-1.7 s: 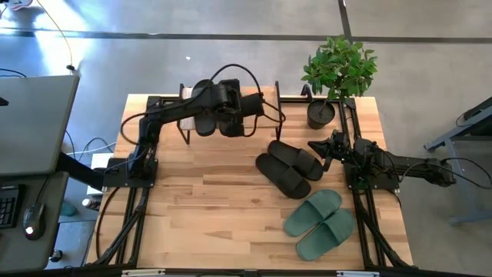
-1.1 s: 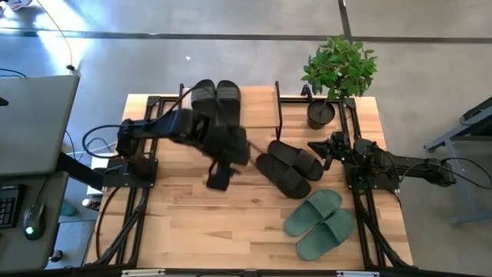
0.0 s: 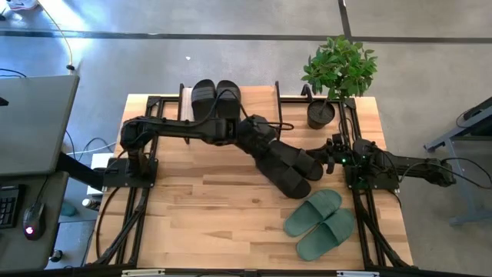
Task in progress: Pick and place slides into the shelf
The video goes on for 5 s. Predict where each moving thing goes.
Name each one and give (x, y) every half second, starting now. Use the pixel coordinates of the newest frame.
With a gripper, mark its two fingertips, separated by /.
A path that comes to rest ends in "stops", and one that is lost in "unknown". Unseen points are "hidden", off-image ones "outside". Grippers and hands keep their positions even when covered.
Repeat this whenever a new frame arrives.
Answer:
black slide sandal: (284, 176) (284, 176) (284, 176) (284, 176) (284, 176) (285, 176) (285, 177) (286, 177) (286, 176) (294, 167) (282, 157)
robot's left gripper: (281, 163)/(284, 166) (280, 173)/(284, 177) (276, 167)/(280, 172) (278, 172)/(282, 176) (280, 173)/(284, 177) (281, 177)/(285, 182) (286, 177)/(290, 182) (287, 181)/(290, 184) (290, 182)/(290, 182) (298, 174)/(298, 174) (284, 163)/(284, 163)

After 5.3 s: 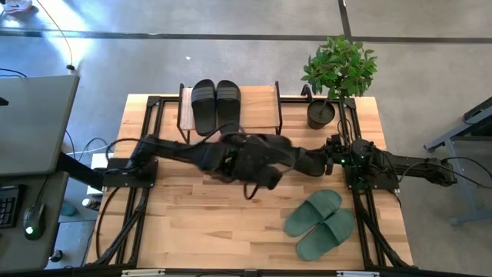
black slide sandal: (263, 154) (251, 162) (240, 168) (231, 170) (231, 172) (234, 174) stops
robot's left gripper: (268, 154)/(268, 154) (242, 162)/(242, 162) (246, 167)/(246, 167) (237, 166)/(237, 166) (238, 169)/(239, 169) (240, 169)/(240, 169) (241, 171)/(244, 170) (241, 174)/(247, 171) (239, 179)/(249, 176) (242, 170)/(250, 169) (283, 166)/(292, 175)

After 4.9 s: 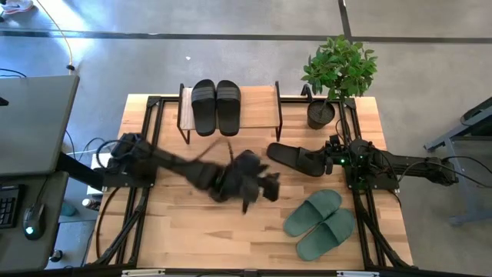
robot's left gripper: (269, 165)/(281, 172) (278, 158)/(287, 165) (288, 160)/(297, 166) (290, 160)/(299, 165) (296, 162)/(301, 165) (292, 160)/(299, 165) (293, 160)/(302, 167) (293, 160)/(302, 166) (294, 160)/(303, 166) (294, 160)/(303, 166) (296, 163)/(303, 168)
robot's right gripper: (305, 155)/(305, 155) (305, 155)/(305, 155) (308, 158)/(308, 158) (313, 155)/(313, 155) (313, 155)/(313, 155) (313, 154)/(313, 154) (313, 154)/(313, 154) (319, 158)/(319, 158) (316, 164)/(316, 164) (310, 165)/(310, 165) (308, 165)/(308, 165)

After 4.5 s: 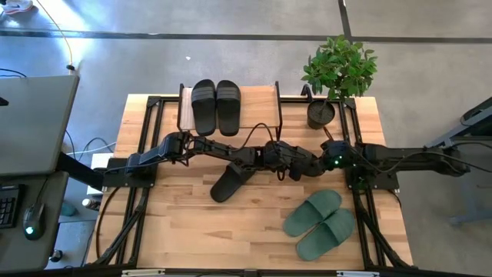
black slide sandal: (294, 159) (292, 161) (290, 163) (294, 164) (304, 157) (298, 142) (261, 135) (223, 146) (205, 163) (192, 176) (190, 173)
robot's left gripper: (294, 160)/(303, 166) (296, 163)/(303, 168) (299, 168)/(302, 170) (304, 171)/(305, 171) (323, 158)/(323, 158) (315, 155)/(315, 155) (280, 141)/(280, 141) (235, 143)/(235, 143) (217, 163)/(217, 164) (208, 172)/(208, 172) (204, 170)/(204, 170)
robot's right gripper: (310, 165)/(310, 165) (308, 165)/(308, 165) (308, 165)/(308, 165) (311, 165)/(311, 165) (330, 145)/(330, 145) (339, 137)/(339, 137) (341, 138)/(341, 138) (340, 139)/(340, 139) (340, 141)/(340, 141) stops

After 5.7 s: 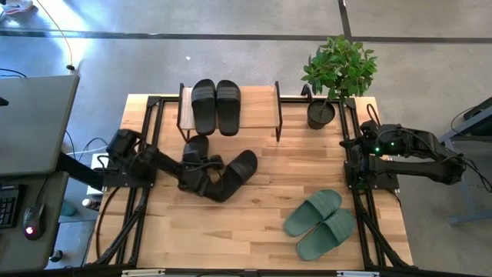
black slide sandal: (194, 160) (195, 157) (201, 156) (201, 157) (201, 158) (201, 158) (201, 158) (201, 158) (201, 158) (202, 157) (202, 150)
robot's left gripper: (206, 153)/(206, 153) (207, 148)/(207, 148) (210, 149)/(215, 148) (211, 154)/(219, 153) (213, 154)/(222, 154) (211, 154)/(221, 154) (209, 164)/(218, 167) (216, 202)/(216, 202) (208, 199)/(208, 199) (206, 192)/(206, 192) (208, 184)/(208, 184)

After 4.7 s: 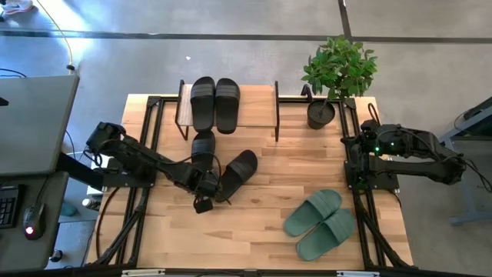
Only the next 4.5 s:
black slide sandal: (202, 156) (202, 146) (202, 136) (200, 130) stops
robot's left gripper: (207, 190)/(207, 190) (208, 177)/(208, 177) (208, 164)/(208, 164) (203, 155)/(203, 155) (203, 152)/(203, 152) (204, 155)/(205, 156) (219, 162)/(220, 164) (236, 182)/(236, 184) (238, 200)/(238, 200) (235, 200)/(235, 200)
robot's right gripper: (340, 140)/(340, 140) (340, 140)/(340, 140) (340, 140)/(340, 140) (340, 140)/(340, 140) (340, 141)/(340, 141) (340, 140)/(340, 140) (340, 140)/(340, 140) (340, 139)/(340, 139) (338, 141)/(338, 141) (302, 158)/(302, 158)

